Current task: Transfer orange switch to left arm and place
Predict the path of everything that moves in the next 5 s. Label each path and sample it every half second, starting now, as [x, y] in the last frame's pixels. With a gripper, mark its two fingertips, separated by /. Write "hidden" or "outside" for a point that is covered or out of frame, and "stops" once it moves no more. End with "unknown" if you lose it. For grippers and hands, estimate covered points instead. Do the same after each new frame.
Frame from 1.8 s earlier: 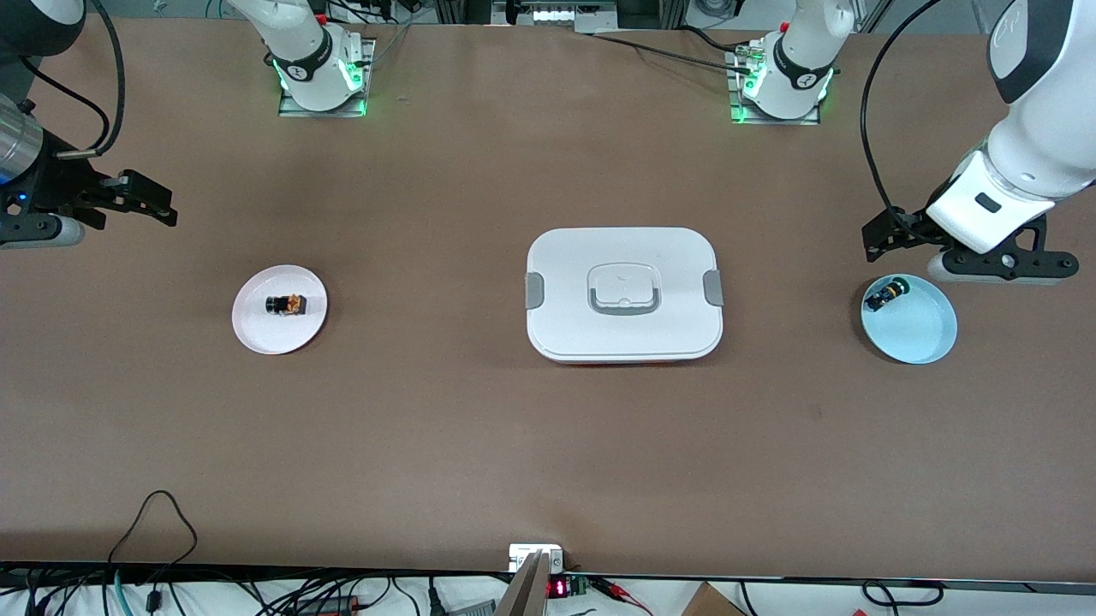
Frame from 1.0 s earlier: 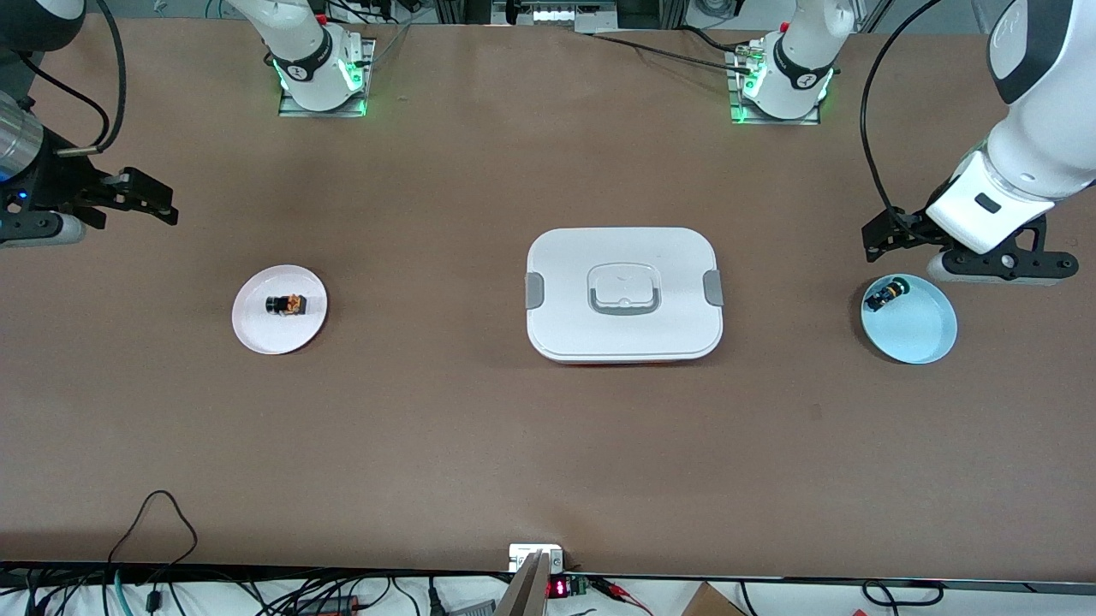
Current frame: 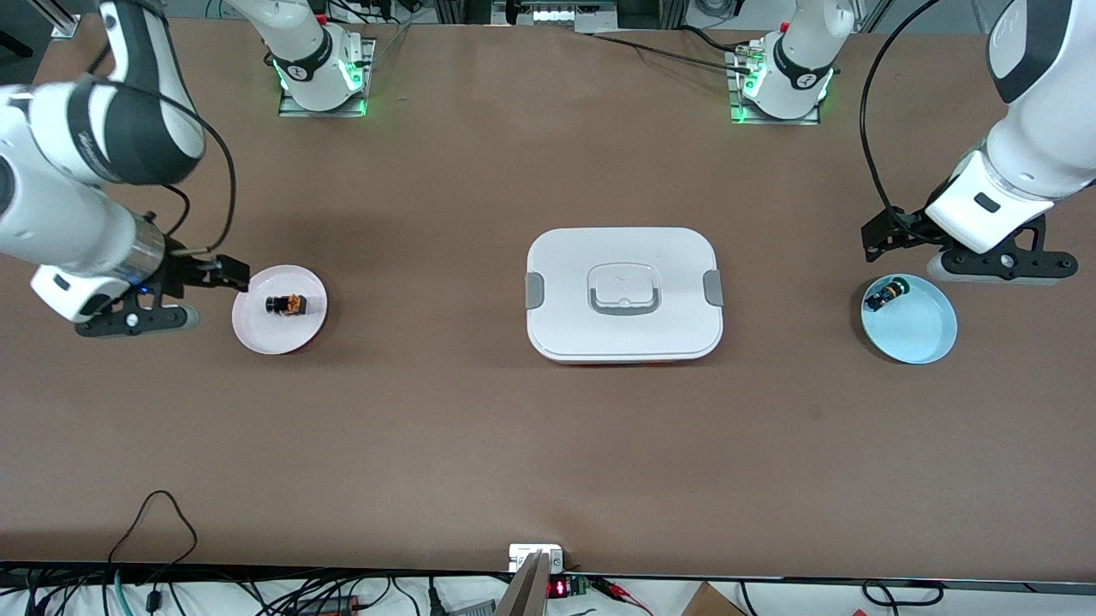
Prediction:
orange and black switch: [286, 305] [286, 305] [286, 305] [286, 305] [286, 305] [286, 305] [286, 305] [286, 307] [306, 288] [327, 269] [348, 250]
robot's left gripper: [870, 256]/[938, 259] [866, 255]/[934, 258] [866, 255]/[934, 258] [866, 255]/[934, 258] [866, 255]/[934, 258] [866, 255]/[934, 258] [864, 253]/[932, 256] [862, 250]/[930, 253] [862, 241]/[929, 244] [815, 210]/[864, 218] [766, 204]/[792, 213]
robot's right gripper: [182, 290]/[241, 285] [226, 296]/[276, 296] [242, 298]/[288, 299] [254, 304]/[298, 304] [260, 308]/[304, 305] [268, 308]/[310, 304] [272, 311]/[304, 307] [270, 321]/[304, 316] [257, 315]/[294, 308] [277, 300]/[316, 284] [348, 272]/[370, 234]

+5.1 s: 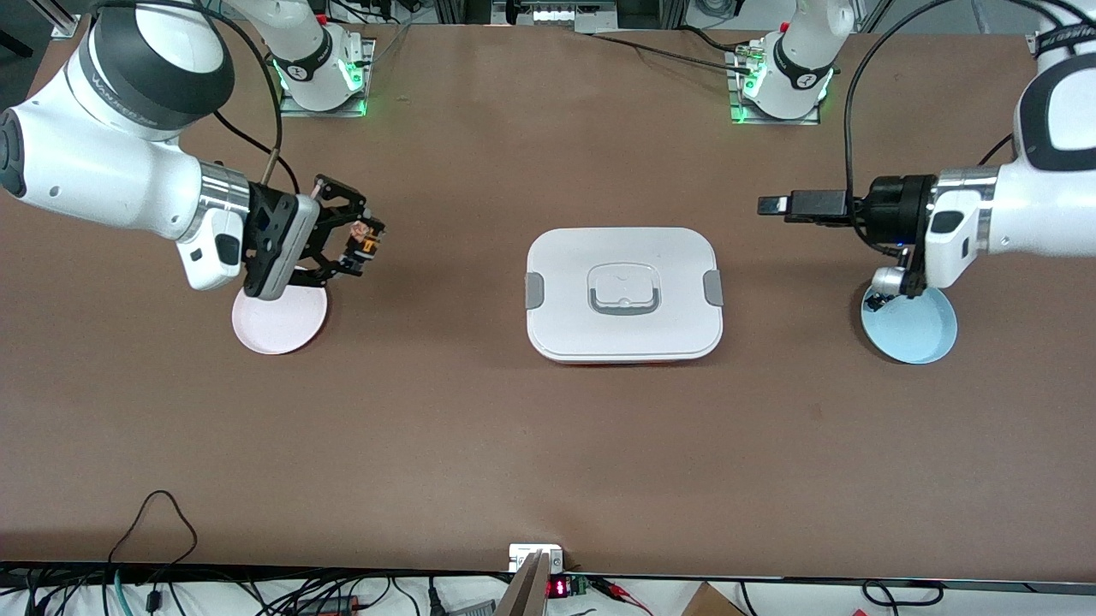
orange and black switch: [361, 245] [434, 205] [481, 204] [499, 198] [516, 193] [529, 188] [529, 188] [548, 195] [666, 233] hidden hidden
robot's left gripper: [758, 206]/[781, 214] [709, 202]/[713, 202] [608, 187]/[604, 199] [548, 185]/[545, 204] [530, 179]/[527, 196] [521, 178]/[520, 188] [521, 178]/[520, 188] [534, 185]/[536, 196] [651, 217]/[659, 233] [759, 243]/[771, 262] [834, 277]/[843, 300]
robot's right gripper: [361, 268]/[381, 227] [444, 232]/[448, 182] [494, 227]/[488, 179] [534, 217]/[529, 167] [542, 213]/[538, 162] [543, 211]/[539, 161] [539, 218]/[534, 153] [537, 220]/[531, 154] [495, 237]/[495, 175] [439, 235]/[459, 186] [353, 215]/[400, 195]

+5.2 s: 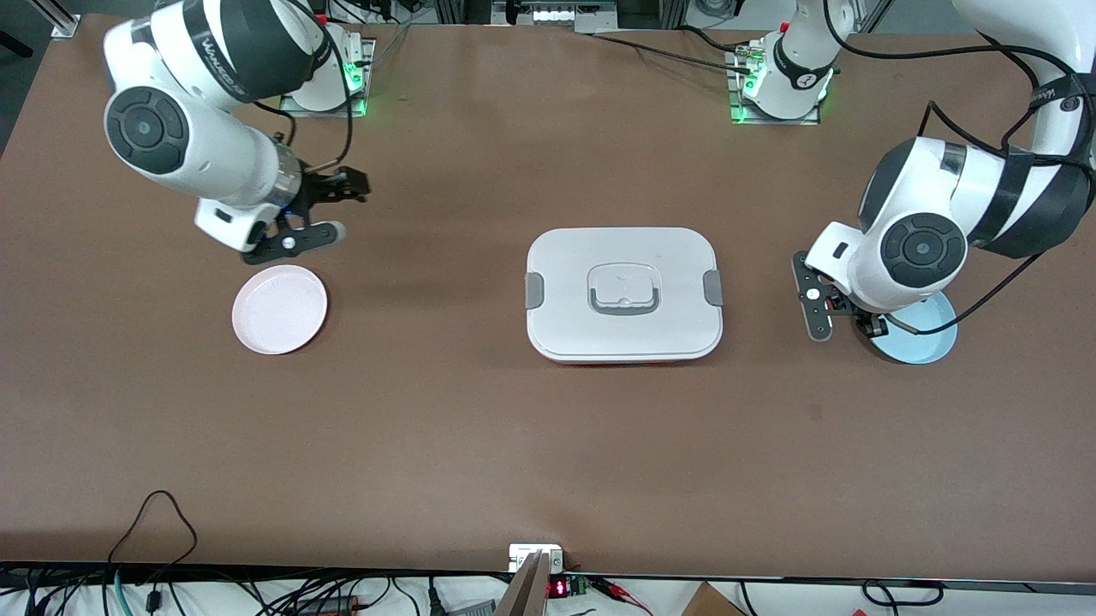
robot's left gripper: [848, 286]/[854, 309] [883, 302]/[887, 325] [923, 328]/[925, 349] [907, 329]/[909, 349] [911, 313]/[912, 338] [920, 300]/[921, 346] [953, 261]/[967, 313] [925, 247]/[969, 291] [890, 271]/[956, 278] [892, 256]/[959, 259] [890, 254]/[958, 259]
robot's right gripper: [304, 213]/[358, 198] [126, 246]/[195, 247] [109, 244]/[177, 248] [92, 218]/[162, 223] [100, 219]/[169, 219] [112, 224]/[181, 222] [114, 225]/[183, 223] [98, 225]/[168, 225] [103, 229]/[171, 228] stops

